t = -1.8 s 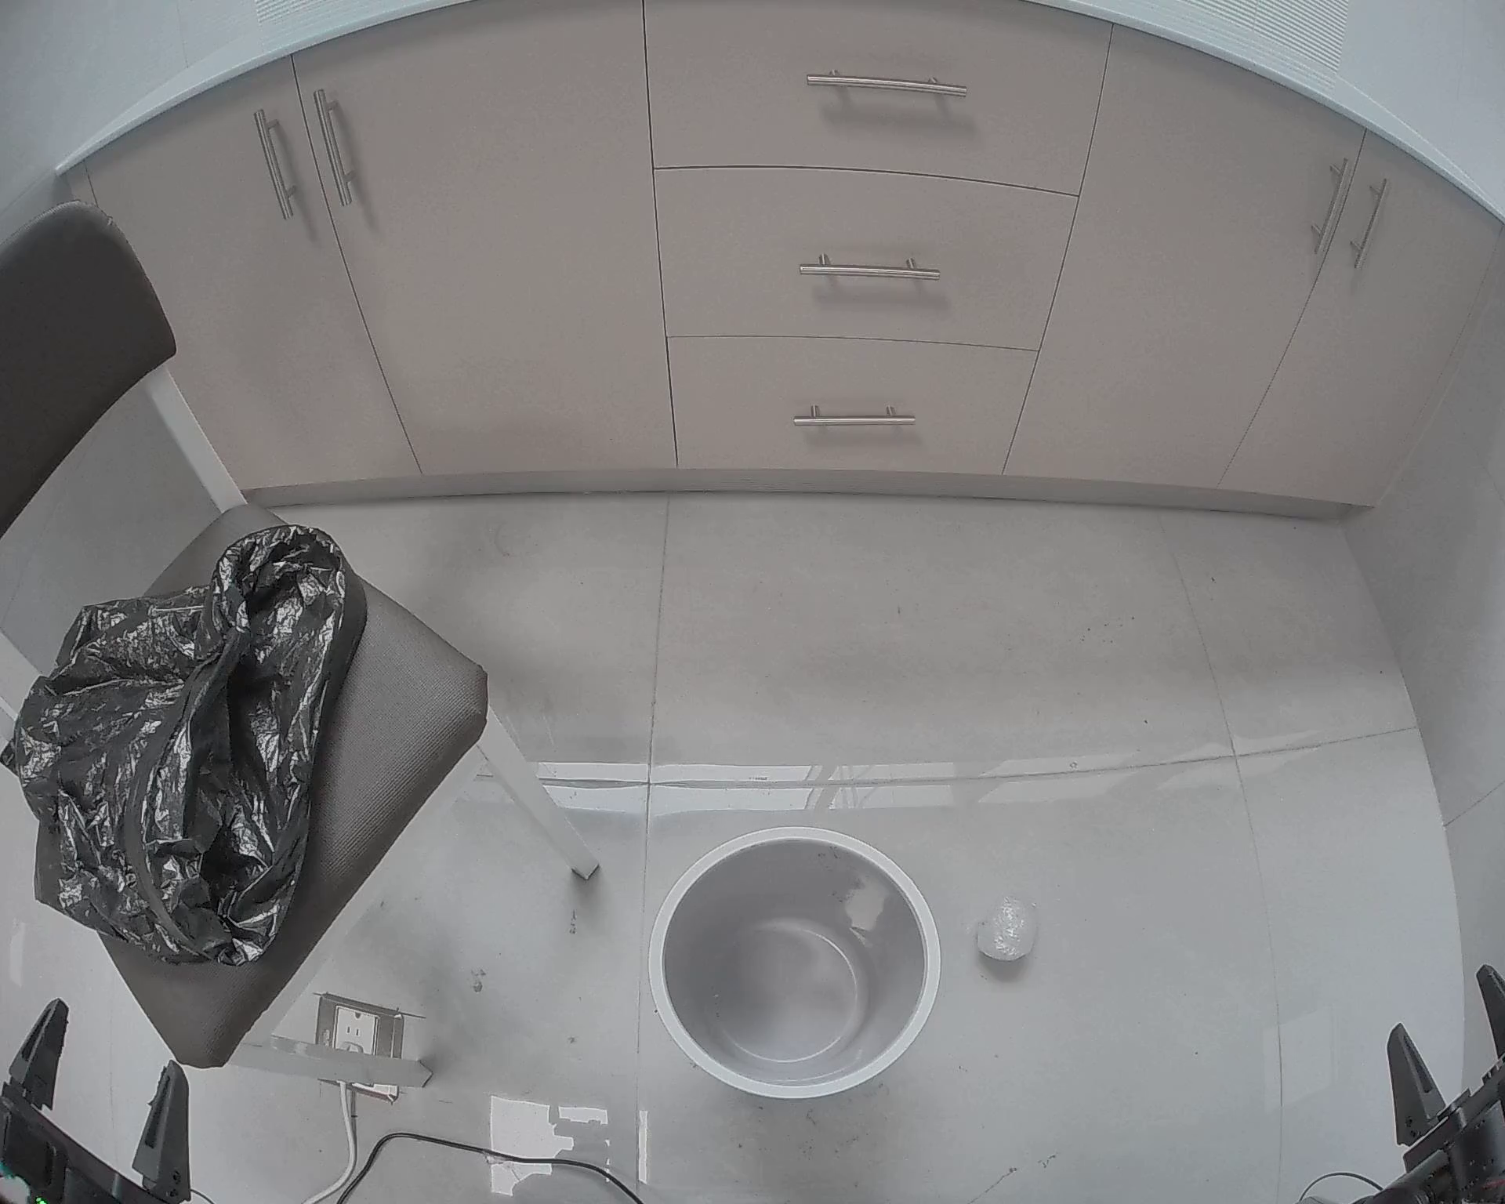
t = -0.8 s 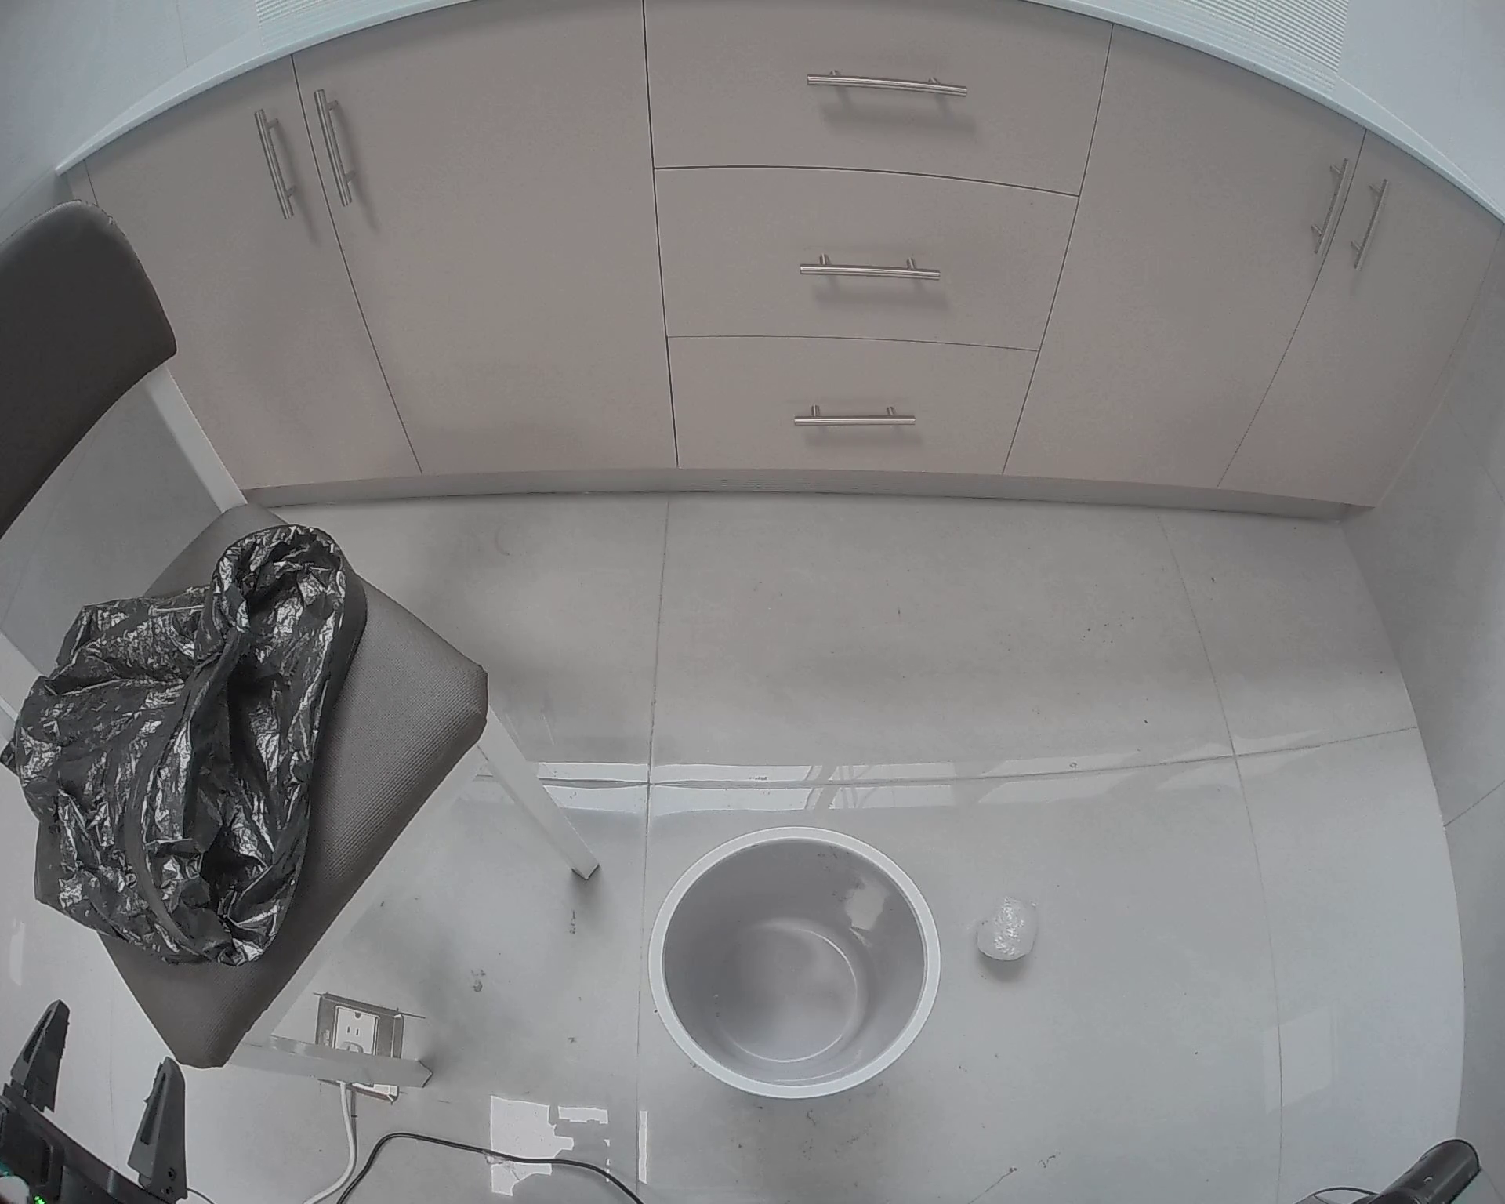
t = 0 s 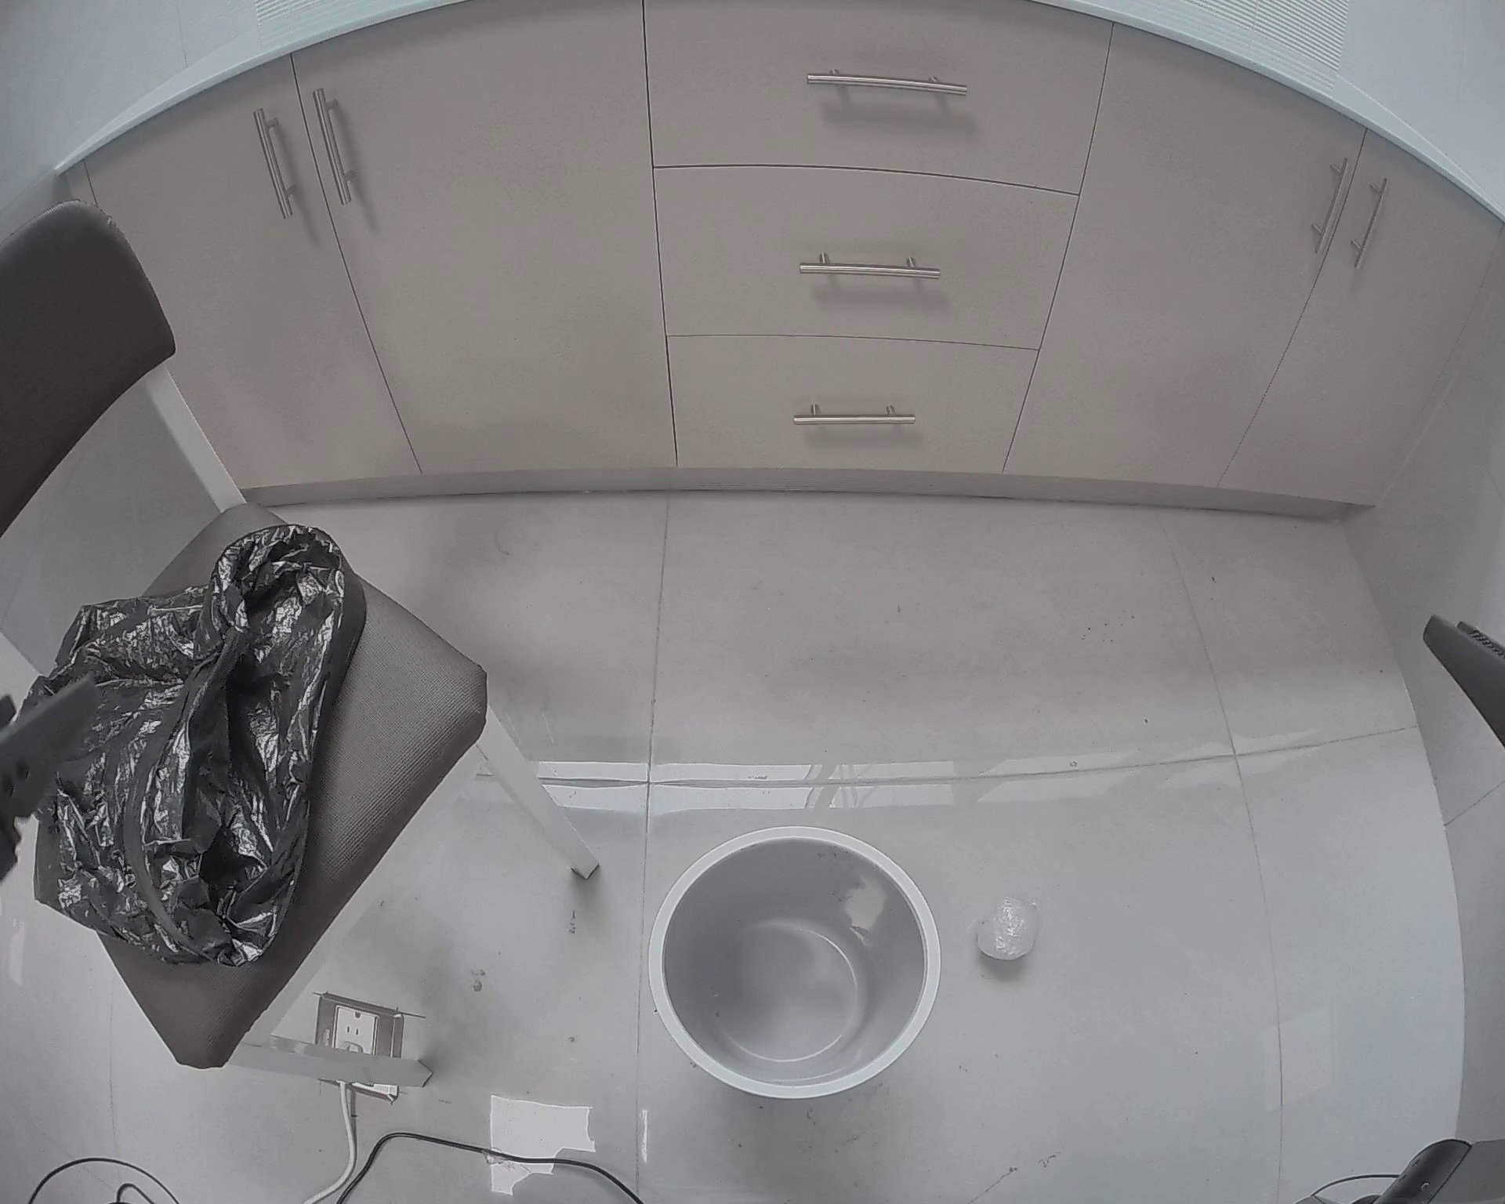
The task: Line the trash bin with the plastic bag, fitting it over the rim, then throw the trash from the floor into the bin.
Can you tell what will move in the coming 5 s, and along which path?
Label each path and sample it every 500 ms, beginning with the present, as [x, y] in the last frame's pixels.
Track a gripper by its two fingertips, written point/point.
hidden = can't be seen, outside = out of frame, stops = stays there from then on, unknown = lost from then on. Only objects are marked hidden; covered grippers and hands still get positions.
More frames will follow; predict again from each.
black plastic bag: [188, 748] [188, 748] [188, 748] [188, 748] [188, 748] [208, 737] [228, 727] [388, 663] [677, 640] [781, 694] [757, 669]
robot's left gripper: [7, 705]/[86, 689] [127, 489]/[230, 444] [164, 544]/[255, 510] [185, 585]/[277, 563] [198, 589]/[288, 569] [237, 576]/[242, 575] [277, 505]/[281, 501] [441, 421]/[444, 414] [685, 433]/[690, 426] [763, 449]/[770, 441] [759, 451]/[767, 443]
robot's right gripper: [1438, 621]/[1466, 627] [1406, 637]/[1440, 641] [1387, 660]/[1427, 654] [1368, 671]/[1413, 665] [1352, 688]/[1400, 681] [1335, 714]/[1388, 702] [1334, 724]/[1387, 710] [1289, 817]/[1351, 757] [1205, 934]/[1270, 834] [965, 998]/[1060, 883] [765, 986]/[888, 900]

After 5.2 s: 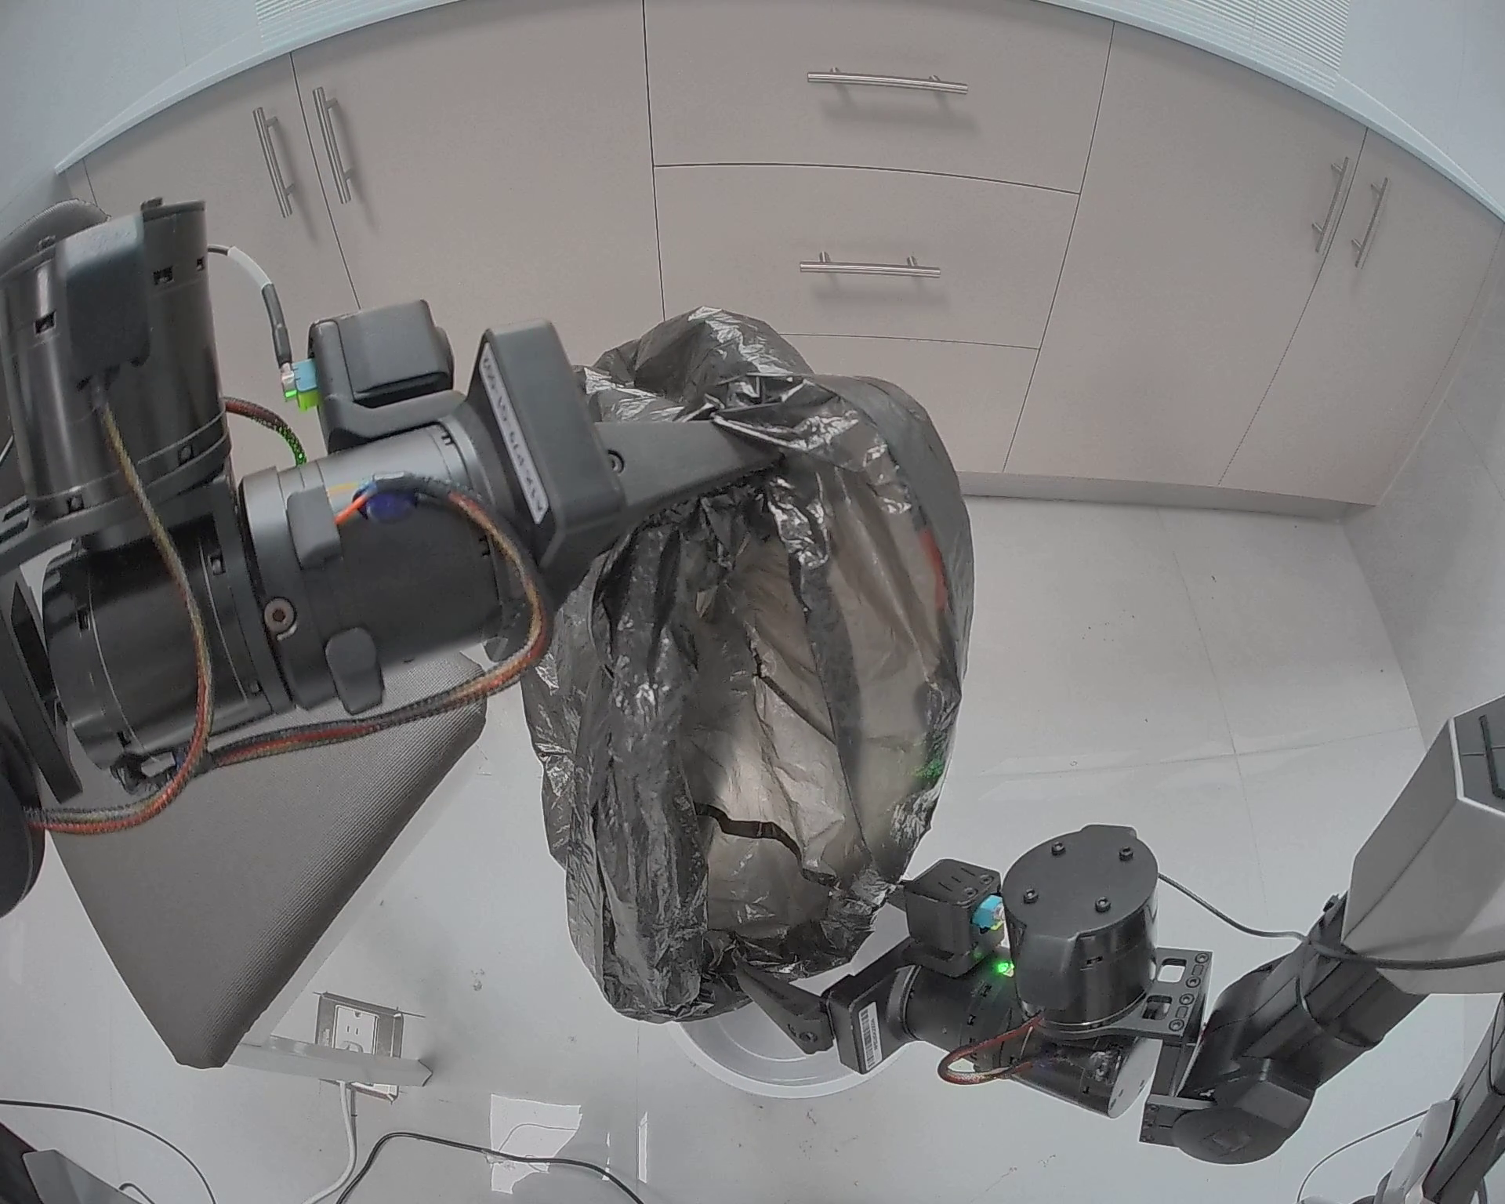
black plastic bag: [748, 658] [748, 673] [790, 710] [841, 791] [878, 885] [909, 977] [914, 1005] [915, 1011] [878, 988] [842, 964] [827, 959]
robot's left gripper: [757, 453]/[764, 445] [759, 465]/[766, 457] [744, 567]/[751, 561] [852, 739]/[858, 736] [960, 886]/[967, 885] [1007, 991]/[1014, 991] [1010, 1038]/[1017, 1038] [1000, 1069]/[1006, 1069] [893, 953]/[898, 953] [789, 929]/[793, 928] [717, 930]/[721, 928]
robot's right gripper: [749, 961]/[876, 883] [757, 925]/[874, 863] [853, 907]/[859, 904] [854, 960]/[858, 956] [843, 1065]/[846, 1061] [894, 1133]/[897, 1130] [901, 1161]/[904, 1158] [922, 1130]/[926, 1128] [890, 1030]/[894, 1028] [906, 1007]/[909, 1006] [928, 1026]/[932, 1025]

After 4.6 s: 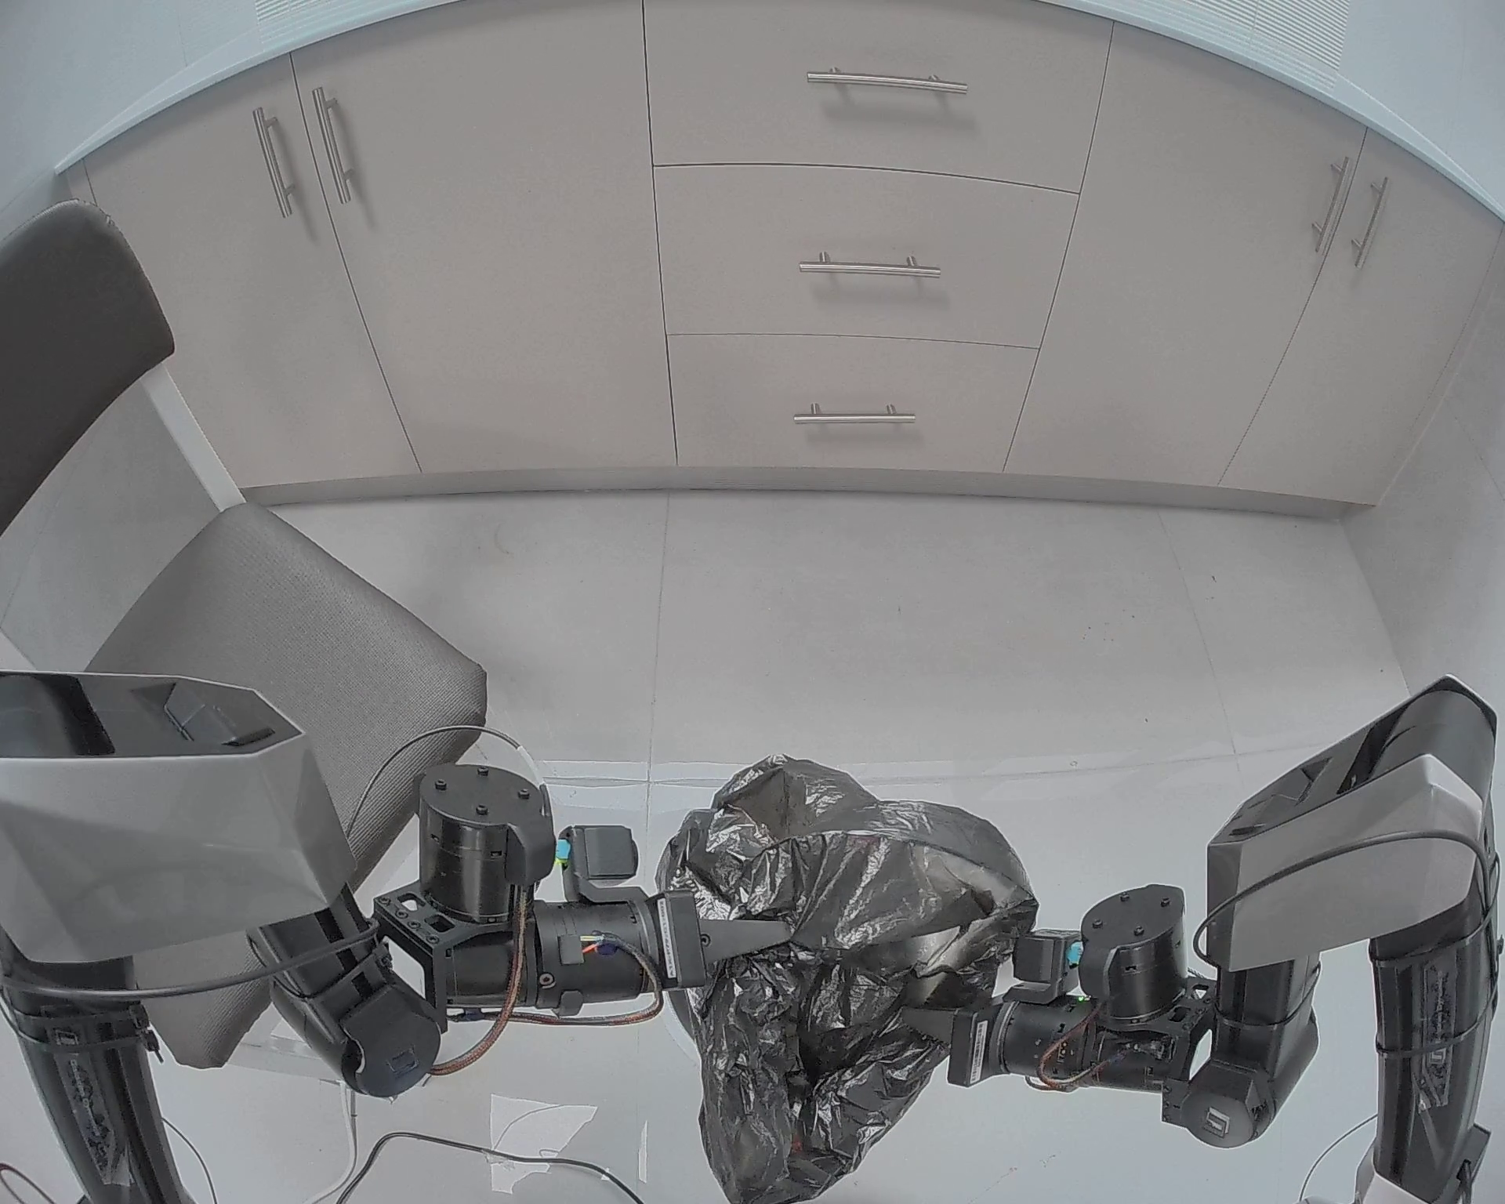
black plastic bag: [835, 959] [825, 959] [814, 959] [804, 959] [799, 941] stops
robot's left gripper: [780, 933]/[785, 932] [711, 933]/[715, 932] [702, 959]/[707, 959] [681, 916]/[686, 916] [661, 876]/[666, 874] [646, 859]/[650, 857] [647, 859]/[652, 857] [648, 853]/[653, 852] [659, 858]/[664, 856] [674, 855]/[679, 854] [693, 858]/[698, 857]
robot's right gripper: [910, 1011]/[914, 1009] [935, 1027]/[939, 1026] [938, 1041]/[942, 1040] [950, 1005]/[954, 1004] [955, 975]/[959, 975] [951, 969]/[965, 967] [885, 973]/[988, 953] [831, 876]/[940, 847] [830, 854]/[937, 832] [880, 799]/[982, 789] [881, 805]/[982, 794]

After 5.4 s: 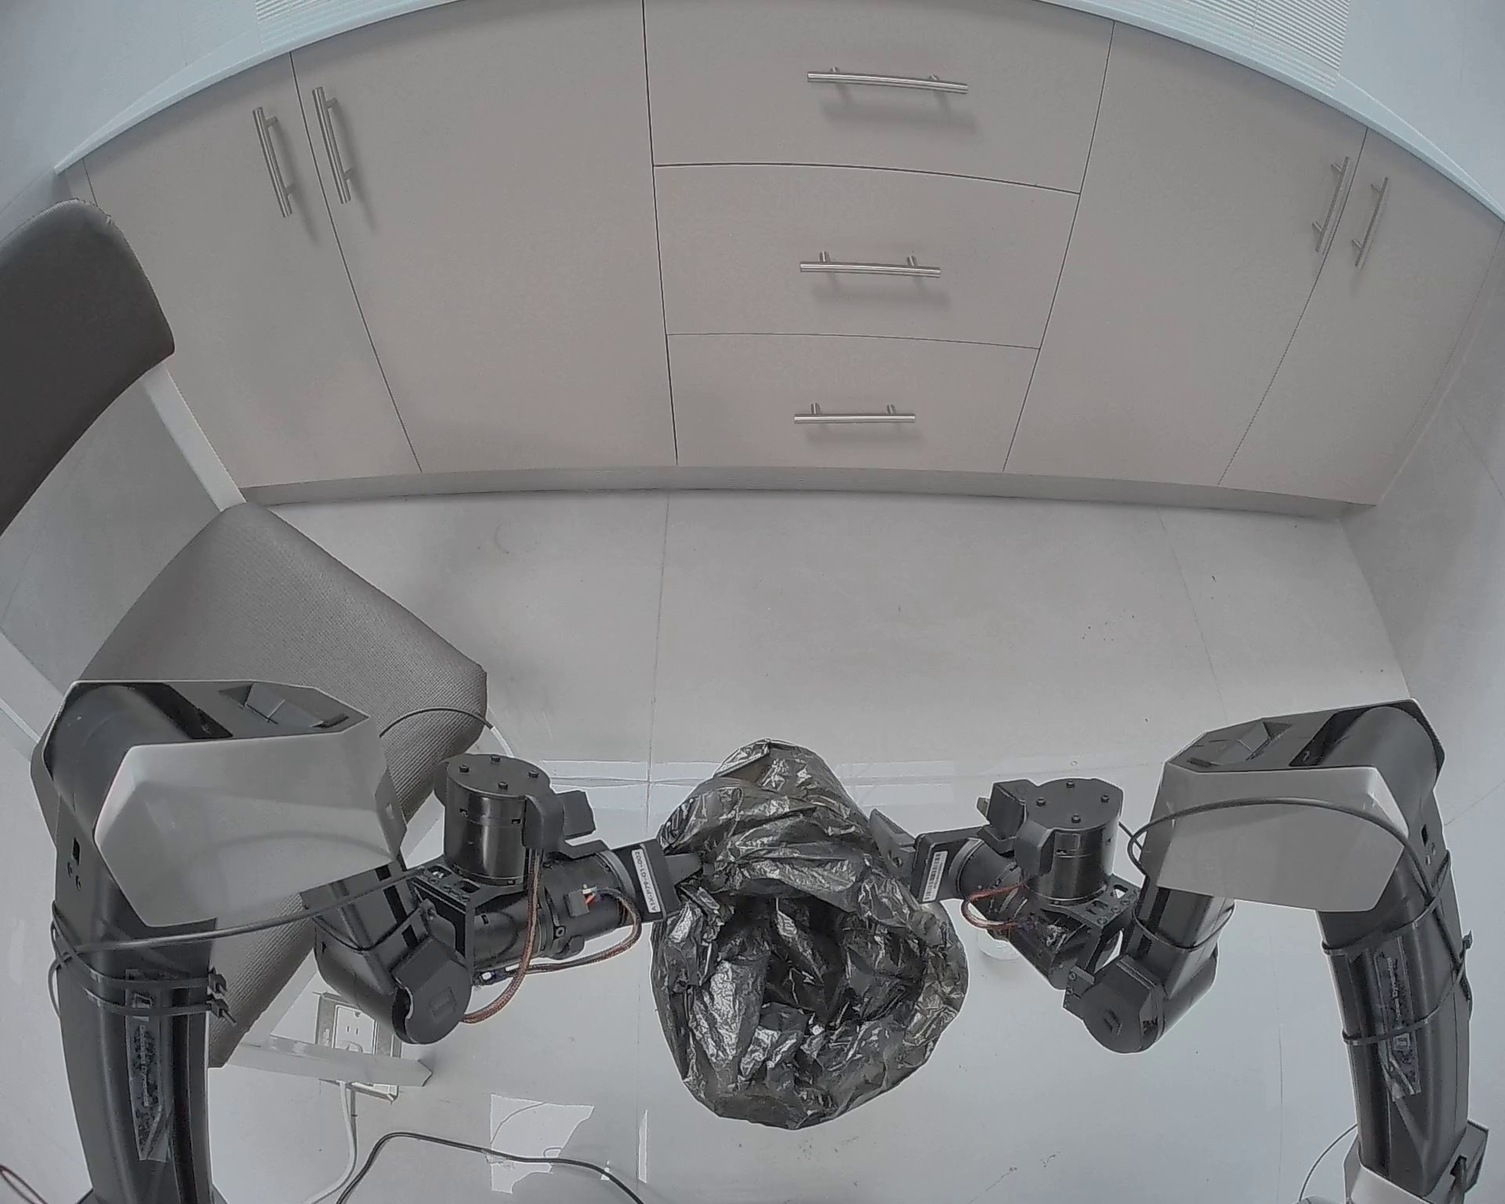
robot's left gripper: [692, 861]/[697, 860] [653, 867]/[740, 849] [644, 876]/[738, 874] [638, 886]/[734, 891] [642, 886]/[739, 893] [652, 909]/[753, 935] [601, 866]/[704, 887] [578, 806]/[679, 818] [582, 811]/[681, 823] [592, 846]/[687, 857] [585, 829]/[678, 836]
robot's right gripper: [882, 811]/[983, 800] [879, 816]/[980, 804] [871, 834]/[974, 818] [847, 871]/[954, 846] [829, 904]/[936, 873] [850, 894]/[955, 866] [867, 878]/[970, 856] [878, 833]/[981, 811] [879, 810]/[980, 791] [881, 820]/[979, 802] [891, 821]/[987, 804]

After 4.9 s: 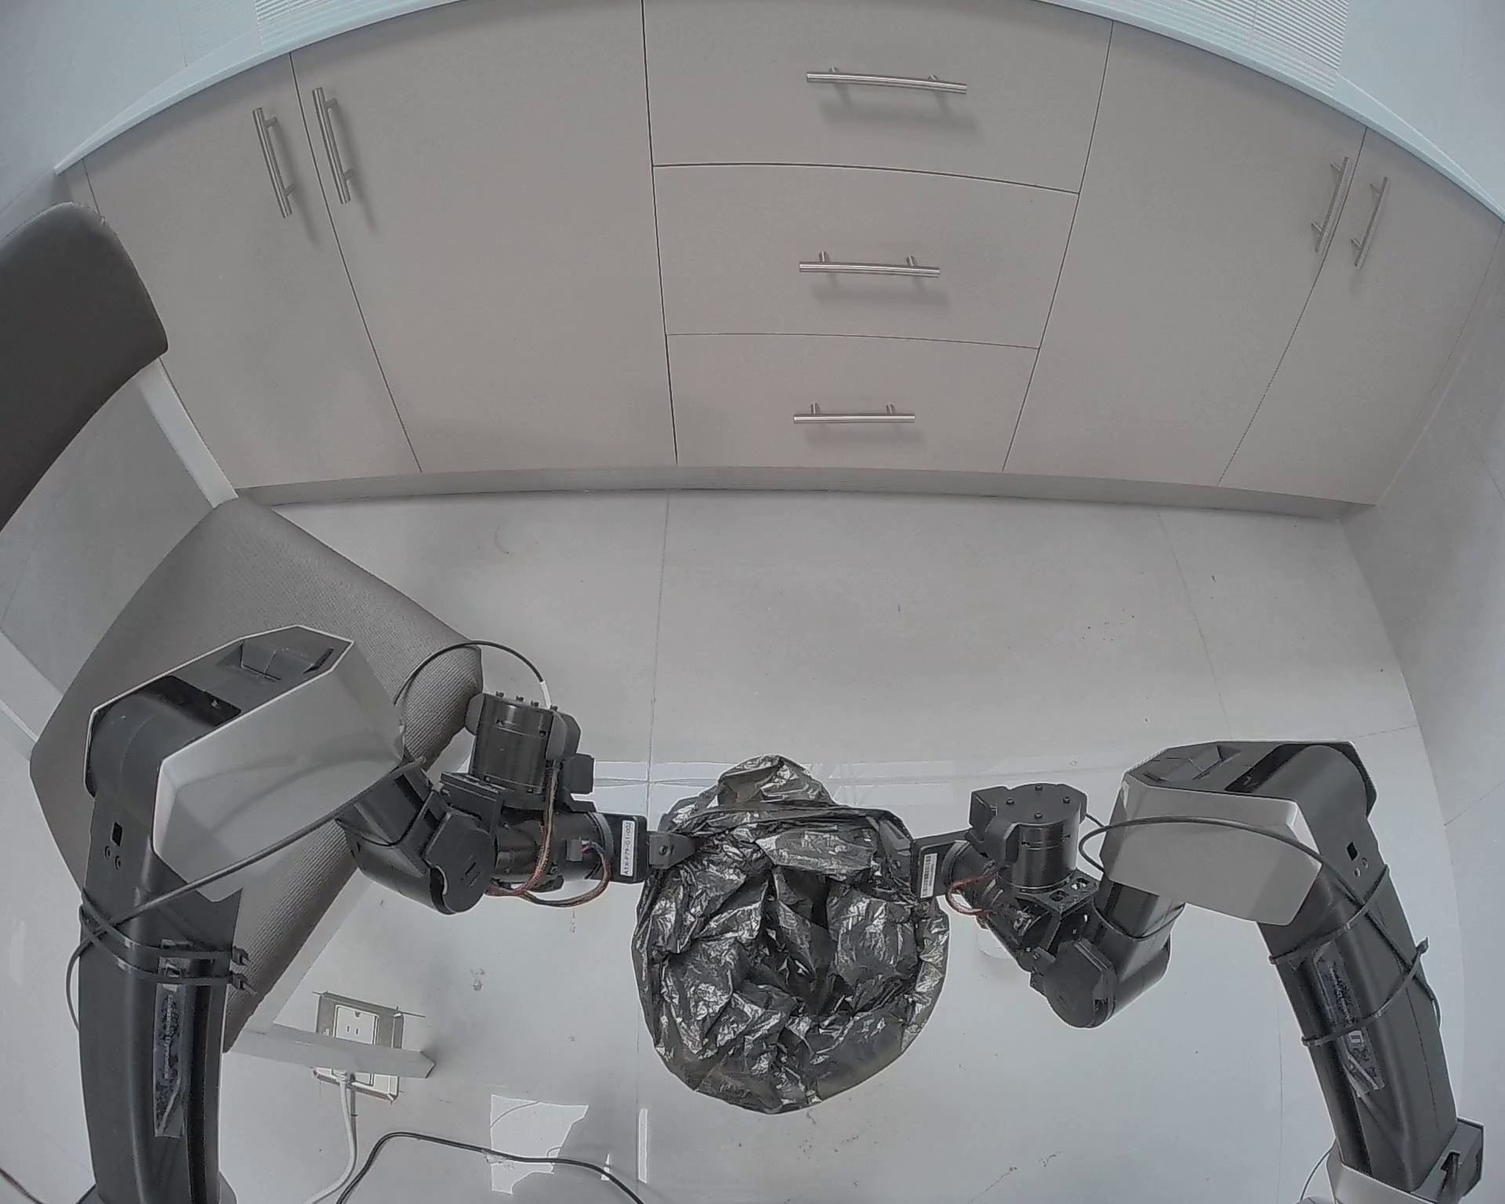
black plastic bag: [788, 941] [783, 944] [793, 951] [812, 959] [828, 966] stops
round grey trash bin: [790, 952] [787, 954] [796, 959] [814, 967] [828, 974] stops
robot's left gripper: [589, 835]/[682, 843] [580, 846]/[672, 851] [608, 865]/[701, 873] [622, 878]/[716, 891] [625, 872]/[718, 885] [649, 872]/[745, 886] [638, 883]/[738, 900] [643, 894]/[743, 914] [641, 889]/[741, 907] [643, 886]/[743, 904] [654, 893]/[753, 913]
robot's right gripper: [891, 820]/[987, 803] [889, 820]/[984, 803] [888, 814]/[984, 797] [899, 807]/[995, 788] [873, 845]/[972, 805] [840, 908]/[938, 860] [847, 889]/[945, 846] [854, 847]/[951, 813] [823, 904]/[922, 859] [774, 910]/[874, 860] [759, 883]/[859, 837]

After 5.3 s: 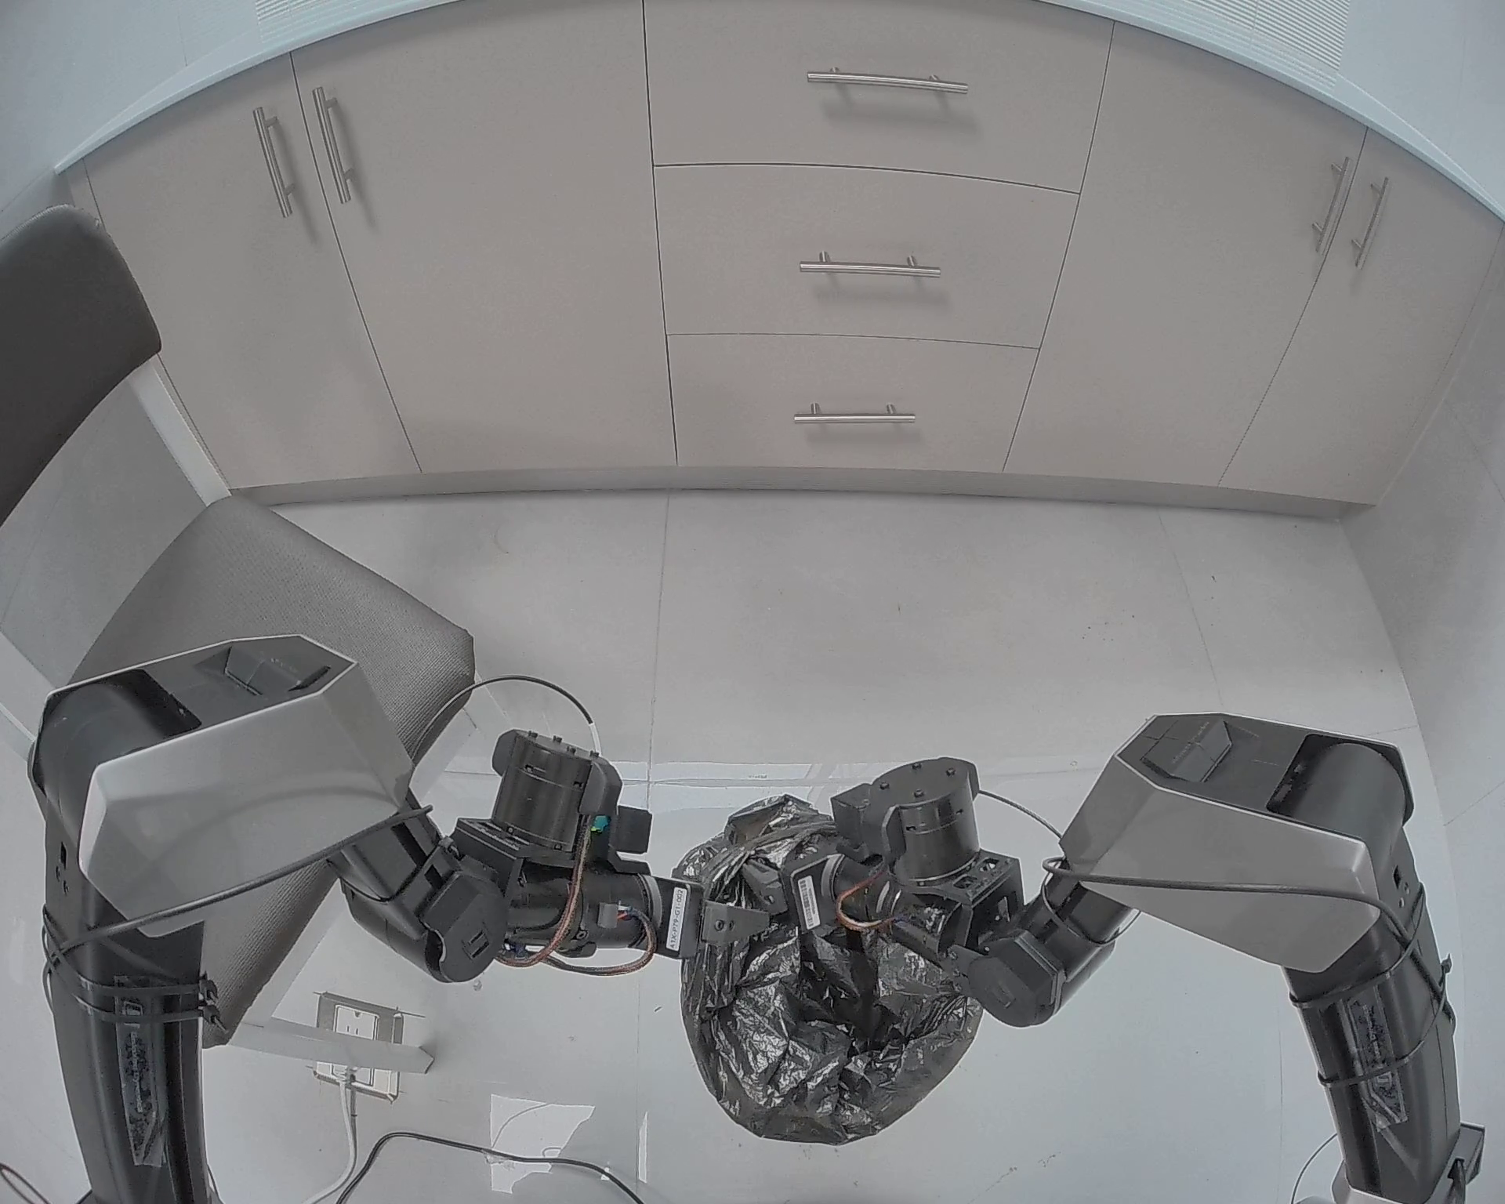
robot's left gripper: [667, 899]/[763, 920] [682, 914]/[779, 940] [683, 909]/[779, 936] [676, 917]/[772, 945] [661, 927]/[758, 955] [597, 886]/[702, 911] [592, 858]/[701, 891] [600, 879]/[709, 916] [567, 849]/[673, 886] [562, 844]/[667, 880] [578, 865]/[676, 909]
robot's right gripper: [749, 854]/[851, 811] [732, 811]/[835, 772] [738, 818]/[836, 780] [720, 839]/[816, 799] [725, 835]/[824, 799] [825, 846]/[918, 810] [871, 833]/[957, 815] [873, 846]/[958, 828] [872, 849]/[956, 831] stops

